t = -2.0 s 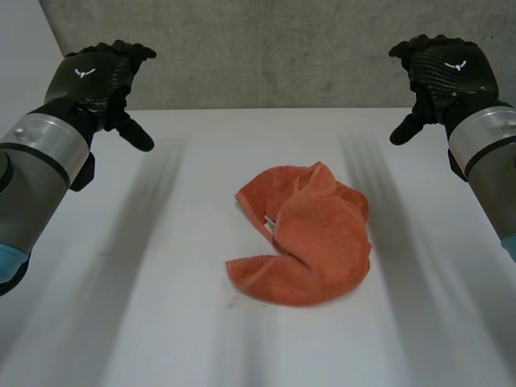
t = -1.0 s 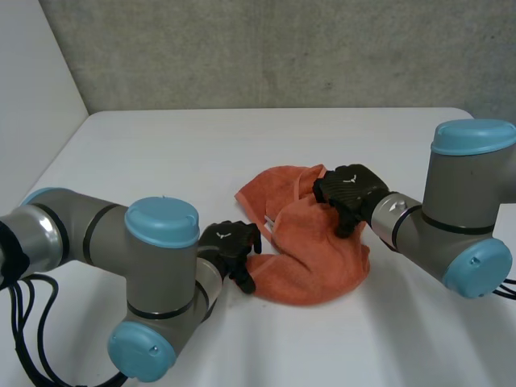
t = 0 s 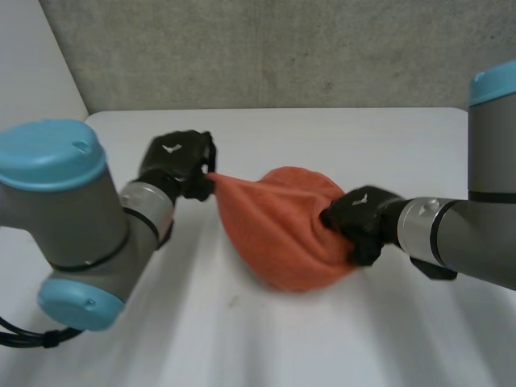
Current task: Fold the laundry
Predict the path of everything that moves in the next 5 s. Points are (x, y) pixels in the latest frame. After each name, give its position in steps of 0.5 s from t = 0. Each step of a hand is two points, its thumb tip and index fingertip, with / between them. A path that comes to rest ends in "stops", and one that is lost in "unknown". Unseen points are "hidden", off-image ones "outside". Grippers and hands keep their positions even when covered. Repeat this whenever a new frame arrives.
orange towel: (286, 228) (271, 239) (262, 244) (254, 93) (282, 222) (286, 226) (286, 226) (289, 232) (293, 240) (296, 242) (302, 247)
left hand: (208, 188)/(212, 171) (176, 210)/(179, 193) (157, 234)/(160, 216) (123, 55)/(127, 32) (151, 198)/(153, 181) (144, 210)/(147, 191) (142, 212)/(145, 194) (116, 227)/(120, 209) (74, 249)/(82, 230) (90, 241)/(100, 222) (125, 226)/(135, 209)
right hand: (355, 259)/(326, 221) (331, 236)/(288, 200) (310, 235)/(258, 214) (352, 32)/(343, 18) (372, 260)/(350, 227) (366, 236)/(331, 195) (364, 236)/(330, 218) (427, 251)/(397, 232) (511, 282)/(485, 260) (490, 254)/(473, 230) (457, 239)/(437, 205)

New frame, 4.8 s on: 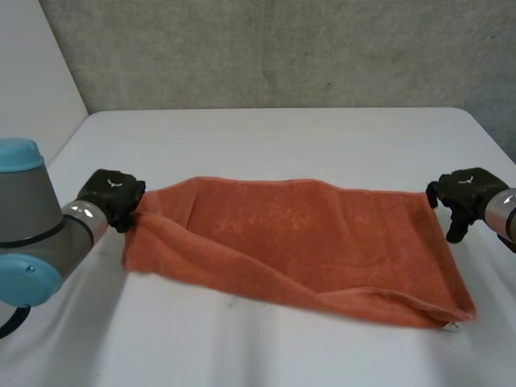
orange towel: (302, 248) (301, 244) (300, 240) (291, 154) (276, 92) (281, 207) (293, 230) (290, 214) (290, 214) (290, 214) (325, 218)
left hand: (126, 227)/(135, 210) (124, 225)/(134, 208) (122, 224)/(132, 206) (100, 140)/(109, 123) (93, 99)/(99, 83) (117, 244)/(128, 222) (114, 250)/(129, 218) (148, 201)/(165, 149) (135, 198)/(151, 140) (131, 217)/(144, 159) (134, 223)/(146, 169)
right hand: (452, 238)/(432, 202) (463, 242)/(444, 210) (475, 246)/(455, 218) (487, 155)/(471, 135) (465, 104)/(453, 87) (452, 249)/(432, 226) (480, 247)/(456, 215) (430, 199)/(412, 153) (444, 219)/(429, 165) (452, 250)/(437, 212) (452, 241)/(445, 225)

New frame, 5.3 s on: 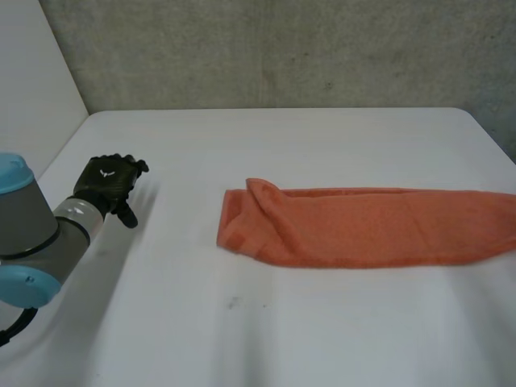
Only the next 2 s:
orange towel: (379, 227) (318, 225) (303, 226) (310, 226) (270, 226)
left hand: (132, 223)/(146, 168) (134, 223)/(148, 166) (197, 198)/(218, 133) (234, 248)/(250, 189) (185, 219)/(202, 151)
right hand: outside (246, 252)/(216, 223) (345, 221)/(323, 155) (401, 253)/(392, 235) (234, 282)/(207, 256)

